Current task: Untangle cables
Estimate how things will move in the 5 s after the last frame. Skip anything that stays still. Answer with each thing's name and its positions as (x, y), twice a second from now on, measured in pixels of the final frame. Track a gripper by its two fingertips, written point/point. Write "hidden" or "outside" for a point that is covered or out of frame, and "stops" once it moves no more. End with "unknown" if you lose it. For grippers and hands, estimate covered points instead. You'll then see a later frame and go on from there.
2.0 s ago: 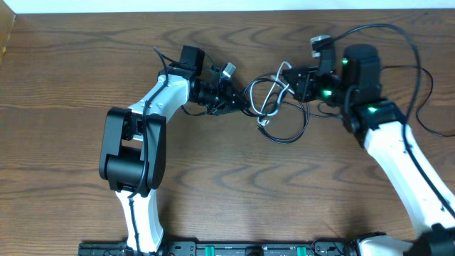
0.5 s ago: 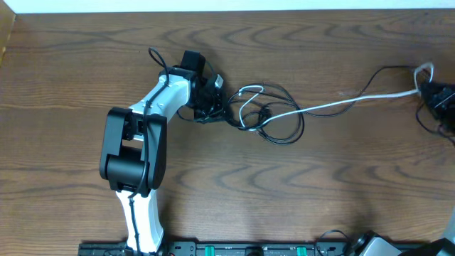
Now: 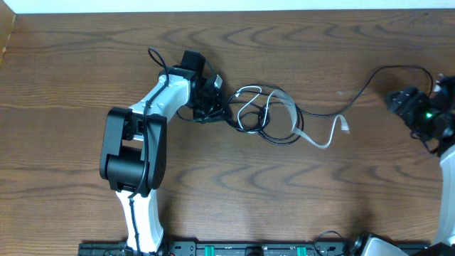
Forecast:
white cable: (284, 118) (262, 129) (256, 121) (257, 120) (258, 121) (259, 121) (259, 121) (258, 119) (256, 115) (259, 116) (262, 121)
black cable: (299, 110) (299, 110) (297, 105) (297, 104) (297, 104) (296, 104) (296, 104) (296, 104) (296, 103) (294, 102) (288, 103)
robot's left gripper: (230, 118)/(231, 117) (230, 118)/(231, 117) (232, 113)/(232, 112) (237, 112)/(238, 111) (240, 111)/(240, 110) (240, 111)/(240, 110) (240, 111)/(240, 110) (240, 111)/(241, 110) (238, 112)/(239, 110) (233, 113)/(234, 111) (214, 119)/(215, 118)
robot's right gripper: (387, 94)/(407, 112) (324, 97)/(348, 100) (289, 114)/(300, 120) (261, 105)/(269, 114) (264, 103)/(269, 111) (268, 102)/(271, 111) (269, 103)/(271, 111) (270, 101)/(270, 101) (269, 72)/(269, 72) (290, 62)/(290, 62) (330, 60)/(330, 61)

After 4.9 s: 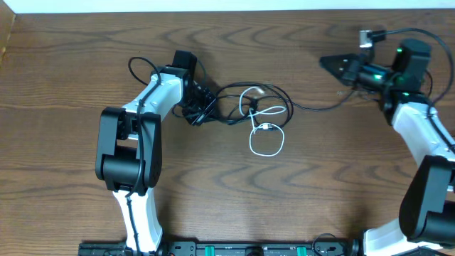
white cable: (262, 121) (259, 123) (259, 123) (257, 122) (256, 120) (256, 119) (256, 118) (255, 120) (254, 123) (253, 125) (252, 127)
robot's right gripper: (321, 60)/(321, 60) (309, 83)/(314, 102) (265, 104)/(282, 120) (243, 95)/(255, 103) (240, 87)/(250, 93) (243, 74)/(246, 75) (261, 69)/(261, 69) (262, 103)/(266, 111) (267, 107)/(273, 118) (259, 118)/(269, 127) (253, 129)/(261, 132)

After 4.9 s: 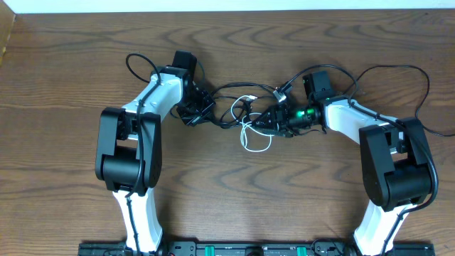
white cable: (252, 127) (252, 127) (252, 126) (250, 127) (248, 130) (247, 130) (245, 129) (238, 120) (270, 89) (333, 75) (344, 79)
robot's right gripper: (253, 125)/(262, 130) (251, 138)/(259, 135) (260, 147)/(268, 133) (257, 153)/(260, 142) (256, 151)/(256, 151) (253, 145)/(253, 145) (249, 134)/(249, 134) (272, 84)/(272, 84) (321, 63)/(321, 63) (414, 46)/(414, 46) outside

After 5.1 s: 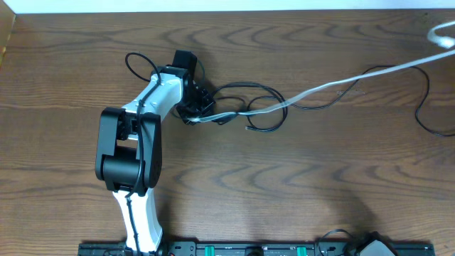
white cable: (346, 80) (353, 93) (355, 101) (356, 108) (361, 106) (364, 101) (347, 111) (335, 113) stops
robot's left gripper: (210, 118)/(212, 117) (210, 115)/(211, 114) (210, 115)/(211, 114) (207, 114)/(216, 107) (197, 106)/(217, 94) (209, 116)/(231, 105) stops
robot's right gripper: outside outside outside outside outside outside (402, 83)/(402, 83) (385, 87)/(385, 88) (382, 93)/(382, 94) (395, 75)/(395, 76) (377, 107)/(377, 109)

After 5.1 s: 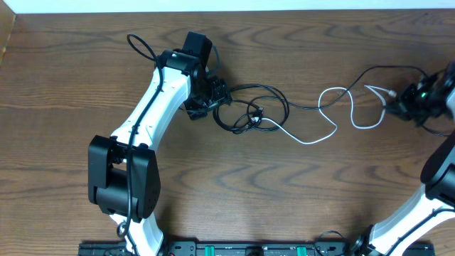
white cable: (334, 114) (327, 114) (327, 114) (327, 114) (327, 114) (327, 114) (327, 114) (327, 114) (327, 113) (325, 114) (318, 122)
robot's left gripper: (208, 113)/(230, 103) (207, 115)/(231, 104) (214, 120)/(238, 110) (187, 113)/(211, 101) (191, 120)/(214, 109) (205, 116)/(227, 105) (210, 122)/(228, 113) (210, 122)/(228, 113) (210, 122)/(228, 113) (210, 122)/(228, 113) (209, 120)/(222, 114)
robot's right gripper: (389, 105)/(391, 108) (391, 99)/(423, 117) (336, 90)/(359, 97) (274, 100)/(293, 88) (264, 133)/(274, 118) (264, 130)/(271, 118) (263, 131)/(270, 119) (265, 123)/(269, 115) (267, 122)/(271, 116) (270, 120)/(270, 120) (289, 106)/(289, 106)

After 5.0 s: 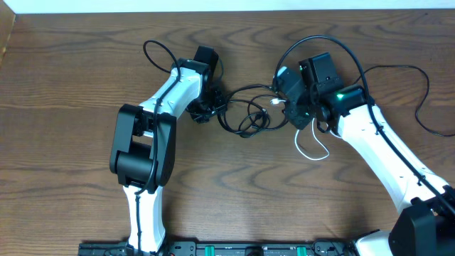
white cable: (318, 122) (329, 128) (332, 128) (334, 127) (342, 126) (371, 126) (385, 124) (385, 124) (396, 124) (416, 123) (428, 123)
robot's left gripper: (209, 120)/(222, 114) (207, 120)/(222, 114) (207, 120)/(222, 114) (207, 120)/(222, 114) (207, 120)/(222, 113) (207, 120)/(222, 113) (207, 120)/(222, 113) (207, 120)/(222, 113) (207, 120)/(222, 113) (206, 120)/(222, 113) (199, 124)/(225, 113)
robot's right gripper: (289, 106)/(289, 106) (327, 104)/(327, 104) (369, 135)/(369, 135) (350, 128)/(351, 129) (357, 131)/(358, 131) (406, 129)/(407, 129) (407, 90)/(434, 105) (373, 124)/(373, 124) (384, 117)/(384, 117) (429, 116)/(431, 118) (407, 76)/(438, 90)

